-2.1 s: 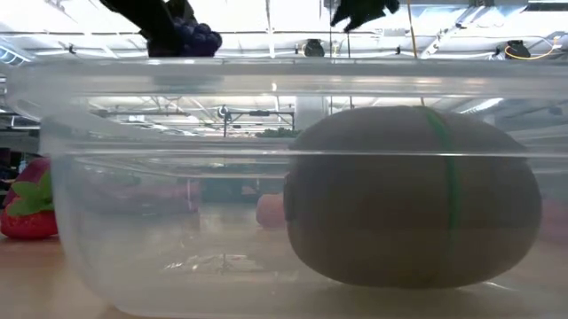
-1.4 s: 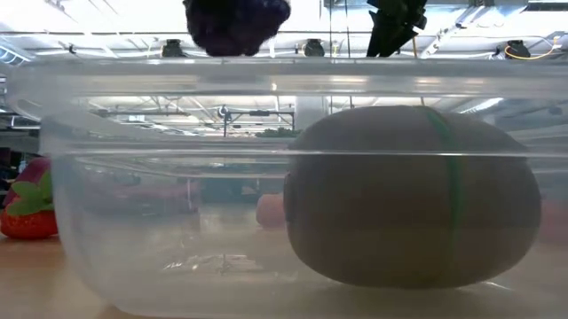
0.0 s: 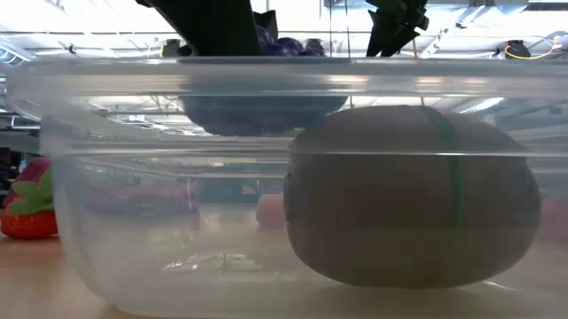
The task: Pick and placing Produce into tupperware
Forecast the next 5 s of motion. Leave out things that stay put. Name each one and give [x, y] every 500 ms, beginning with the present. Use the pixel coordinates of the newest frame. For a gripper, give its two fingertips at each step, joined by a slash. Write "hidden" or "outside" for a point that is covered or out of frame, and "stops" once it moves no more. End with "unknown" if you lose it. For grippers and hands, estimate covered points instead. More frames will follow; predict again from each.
purple toy grapes: [262, 85] [270, 119] [266, 122] [256, 138] [210, 201] [207, 205] stops
brown toy kiwi: [413, 197] [456, 198] [479, 200] stops
left gripper: [250, 78]/[271, 87] [253, 113]/[273, 122] [257, 120]/[273, 127] [264, 127]/[274, 136] [274, 128]/[280, 144] [277, 49]/[286, 43] [111, 82]/[127, 78] [43, 158]/[75, 155] [29, 190]/[67, 188] [44, 184]/[0, 195] [51, 199]/[1, 212]

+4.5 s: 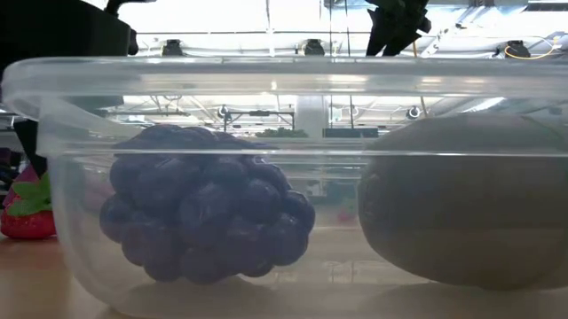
red toy strawberry: [31, 208] [33, 209] [35, 210] [36, 202] [76, 97] [140, 4] [237, 6] [310, 22] [331, 85] [329, 151] [328, 158]
left gripper: [44, 184]/[0, 195] [51, 199]/[1, 212] [57, 214]/[2, 229] [60, 211]/[4, 225] [84, 100]/[61, 121] [120, 2]/[145, 34] [210, 13]/[232, 41] [286, 37]/[296, 59] [317, 96]/[313, 113] [315, 146]/[310, 170] [314, 151]/[306, 177]
right gripper: [367, 58]/[382, 60] [367, 58]/[382, 60] [367, 58]/[382, 60] [367, 58]/[382, 60] [368, 62]/[384, 64] [370, 67]/[388, 69] [383, 74]/[399, 75] [392, 79]/[408, 80] stops

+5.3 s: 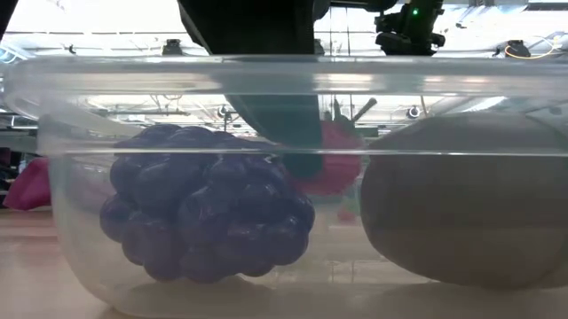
red toy strawberry: [326, 159] [318, 215] stops
left gripper: [313, 152]/[304, 178] [307, 146]/[299, 176] [273, 33]/[272, 31] [263, 95]/[260, 94] [256, 126]/[252, 125] [240, 121]/[232, 121] [255, 139]/[243, 135] [259, 158]/[242, 157] [271, 180]/[251, 178] [277, 196]/[256, 194] [278, 197]/[256, 196]
right gripper: [395, 82]/[411, 82] [395, 82]/[411, 82] [395, 82]/[411, 82] [398, 83]/[414, 84] [400, 84]/[416, 85] [401, 87]/[417, 88] [399, 88]/[415, 89] [398, 88]/[414, 89] [398, 89]/[414, 90] [400, 99]/[415, 98] [401, 110]/[413, 107]

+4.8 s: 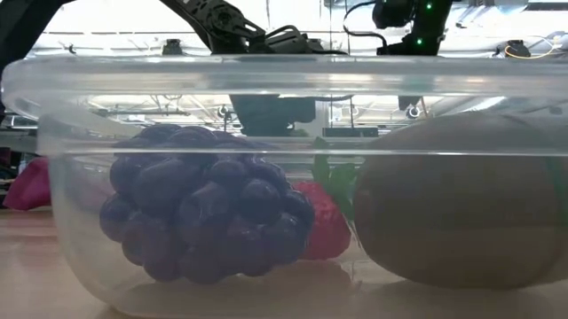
left gripper: [277, 197]/[256, 195] [279, 198]/[257, 197] [280, 206]/[257, 204] [280, 216]/[259, 214] [280, 215]/[262, 213] [279, 211]/[263, 209] [276, 200]/[262, 198] [269, 153]/[261, 153] [257, 102]/[251, 104] [258, 92]/[252, 96] [275, 109]/[266, 115]

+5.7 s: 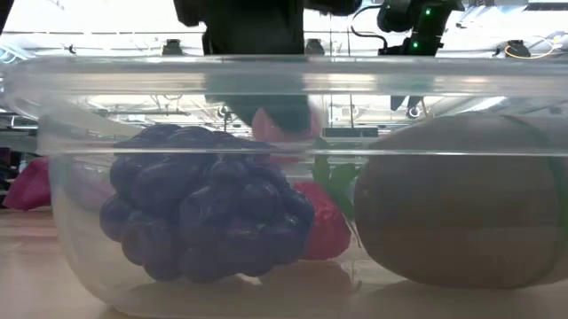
red toy strawberry: [318, 217] [321, 218] [324, 218] [324, 218] [324, 218] [332, 217] [343, 217] [340, 217] stops
peach-colored toy produce: [287, 131] [280, 146] [274, 161] [270, 161] [274, 162] [288, 159] [308, 154] [301, 156] [287, 159] hidden hidden
left gripper: [297, 134]/[286, 142] [291, 155]/[278, 157] [284, 175]/[271, 173] [279, 173]/[266, 172] [283, 174]/[270, 172] [300, 162]/[289, 169] [322, 144]/[315, 163] [320, 144]/[313, 163] [309, 134]/[301, 150] [282, 89]/[271, 92] [264, 60]/[272, 50]

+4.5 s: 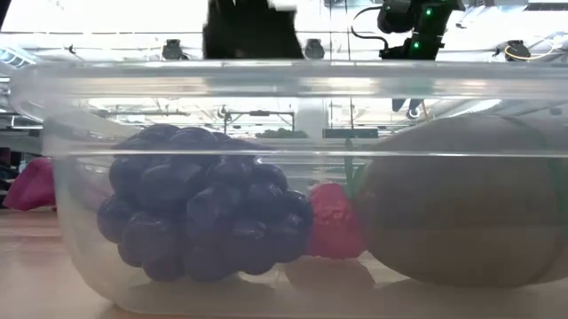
left gripper: [282, 89]/[271, 92] [264, 60]/[272, 50] [251, 138]/[244, 136] [264, 155]/[255, 152] [270, 173]/[257, 170] [270, 189]/[256, 185] [273, 198]/[258, 194] [279, 202]/[264, 198] [280, 209]/[264, 205] stops

